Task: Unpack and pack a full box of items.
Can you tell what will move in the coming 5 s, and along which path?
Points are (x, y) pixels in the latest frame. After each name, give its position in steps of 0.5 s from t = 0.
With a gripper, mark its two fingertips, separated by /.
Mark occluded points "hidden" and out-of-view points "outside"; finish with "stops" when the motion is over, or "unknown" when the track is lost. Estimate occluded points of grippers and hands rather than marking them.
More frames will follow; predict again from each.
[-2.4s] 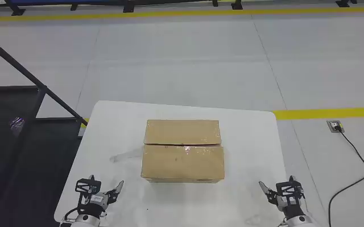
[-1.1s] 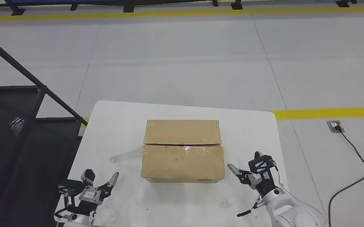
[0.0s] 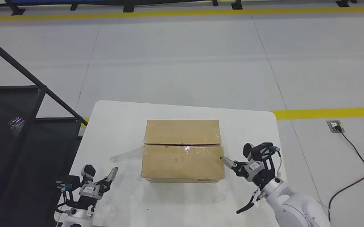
robot's left gripper: (87, 166)/(118, 169) (96, 163)/(120, 166) (99, 166)/(120, 169) (109, 165)/(130, 173) (126, 175)/(147, 193) (129, 178)/(151, 197) (129, 178)/(151, 197) (129, 178)/(151, 198) (128, 176)/(150, 195) (127, 177)/(149, 196) (125, 177)/(148, 195)
robot's right gripper: (219, 159)/(246, 146) (226, 158)/(236, 146) (224, 155)/(222, 146) (221, 194)/(211, 170) (211, 217)/(208, 190) (223, 181)/(213, 165) (223, 181)/(213, 165) (213, 165)/(210, 160) (215, 137)/(213, 140) (204, 110)/(217, 115) (201, 101)/(214, 106)

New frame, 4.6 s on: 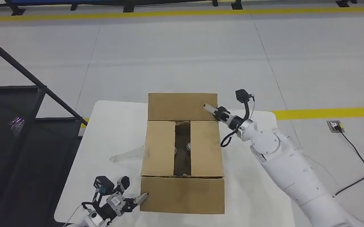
robot's left gripper: (125, 177)/(148, 195) (126, 177)/(149, 195) (123, 175)/(145, 193) (116, 170)/(138, 185) (102, 170)/(123, 181) (113, 172)/(134, 189) (127, 170)/(153, 189) (119, 160)/(146, 168) (96, 164)/(125, 165) (95, 167)/(124, 165) (92, 163)/(121, 162)
robot's right gripper: (204, 105)/(218, 111) (200, 102)/(213, 108) (195, 108)/(208, 107) (178, 131)/(188, 122) (165, 139)/(178, 138) (163, 131)/(169, 133) (147, 131)/(152, 129) (134, 137)/(140, 132) (140, 140)/(144, 128) (162, 142)/(159, 118) (176, 138)/(174, 113)

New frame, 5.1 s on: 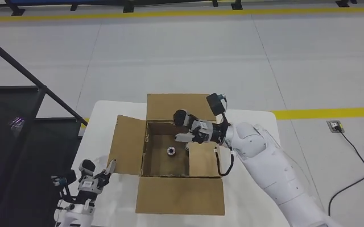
robot's left gripper: (86, 161)/(116, 161) (111, 152)/(139, 165) (156, 153)/(185, 169) (166, 158)/(190, 169) (182, 160)/(200, 166) (194, 160)/(210, 163) (203, 153)/(222, 163) (223, 154)/(246, 162) (228, 154)/(252, 161) (205, 134)/(224, 142) (112, 137)/(121, 140)
robot's right gripper: (177, 139)/(175, 114) (199, 146)/(199, 117) (216, 148)/(216, 117) (224, 142)/(224, 113) (238, 144)/(237, 118) (241, 145)/(240, 120) (254, 136)/(256, 112) (286, 145)/(285, 123) (286, 145)/(285, 123) (260, 143)/(269, 113) (182, 151)/(199, 125)

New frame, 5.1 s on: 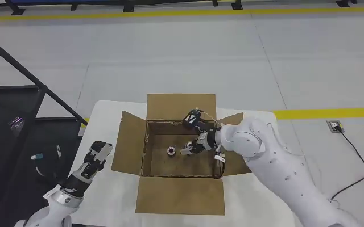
silver-topped can: (189, 147) (189, 147) (187, 144) (214, 125) (266, 132) (262, 149) (261, 153) stops
robot's left gripper: (103, 143)/(110, 146) (102, 147)/(108, 150) (102, 147)/(108, 150) (102, 147)/(108, 150) (102, 147)/(108, 150) (102, 147)/(108, 150) (102, 147)/(108, 150) (101, 147)/(108, 150) (89, 153)/(99, 149) (86, 154)/(97, 151) (86, 154)/(97, 151)
robot's right gripper: (180, 154)/(198, 130) (179, 157)/(197, 136) (182, 147)/(187, 141) (215, 115)/(225, 110) (270, 130)/(280, 130) (260, 147)/(269, 147) (254, 150)/(270, 151) (256, 129)/(291, 129) (178, 140)/(203, 115) (161, 161)/(181, 140) (163, 159)/(176, 144)

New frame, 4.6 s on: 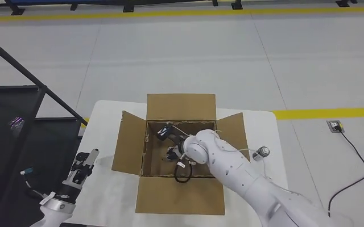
small bottle with patterned cap: (171, 152) (171, 152) (161, 149) (193, 141) (245, 155) (259, 173) (254, 180) (248, 180) (236, 178) (237, 178) (251, 181)
robot's right gripper: (161, 160)/(181, 140) (166, 156)/(174, 147) (157, 147)/(161, 143) (174, 132)/(180, 128) (256, 139)/(264, 139) (257, 177)/(263, 178) (250, 178)/(259, 179) (241, 170)/(268, 173) (217, 170)/(243, 165) (219, 169)/(248, 165) (243, 174)/(273, 179)

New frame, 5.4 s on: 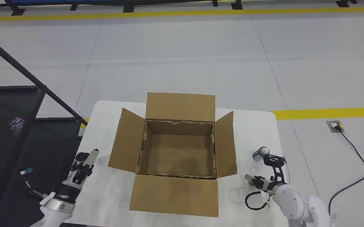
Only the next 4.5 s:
small bottle with patterned cap: (253, 181) (254, 179) (236, 147) (203, 132) (171, 144) (173, 150) hidden (175, 152) stops
robot's right gripper: (244, 176)/(272, 182) (250, 175)/(261, 177) (260, 146)/(269, 146) (175, 121)/(182, 116) (170, 148)/(175, 144) (164, 151)/(176, 142) (147, 143)/(169, 127) (234, 126)/(279, 121) (256, 149)/(287, 156) (251, 148)/(279, 154)

